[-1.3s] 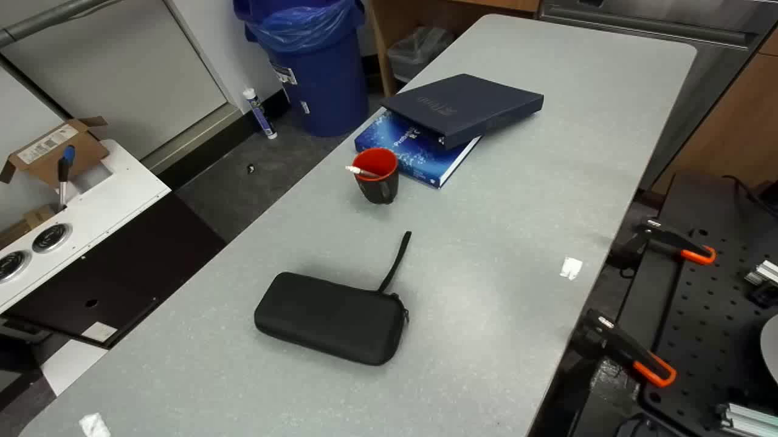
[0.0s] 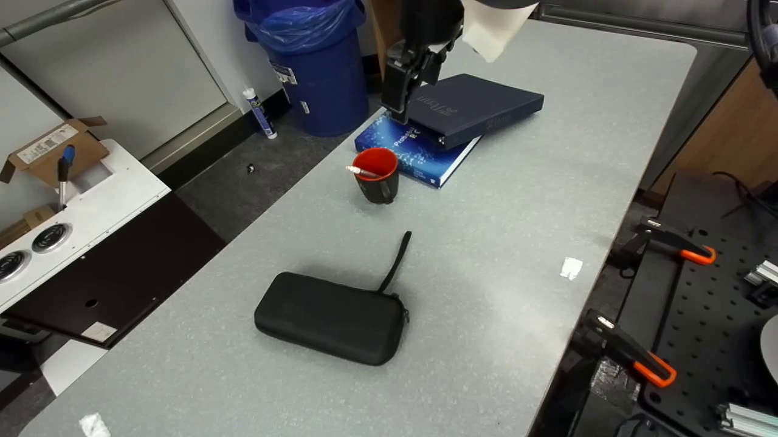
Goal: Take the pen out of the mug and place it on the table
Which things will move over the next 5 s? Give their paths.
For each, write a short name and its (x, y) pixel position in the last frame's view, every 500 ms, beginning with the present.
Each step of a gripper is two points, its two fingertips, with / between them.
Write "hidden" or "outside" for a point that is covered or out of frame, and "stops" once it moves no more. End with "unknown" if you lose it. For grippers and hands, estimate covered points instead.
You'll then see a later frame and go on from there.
silver pen with white tip: (368, 174) (368, 174) (368, 174) (368, 174) (368, 174) (368, 173) (367, 167) (365, 157) (369, 170) (376, 194) (382, 218)
black robot gripper: (391, 113)/(401, 123) (375, 132)/(384, 142) (358, 152)/(367, 161) (342, 169)/(352, 177) (334, 172)/(343, 181) (336, 167)/(342, 175) (335, 155)/(339, 162) (327, 139)/(331, 146) (322, 153)/(329, 161) (317, 182)/(330, 192) (312, 211)/(332, 222)

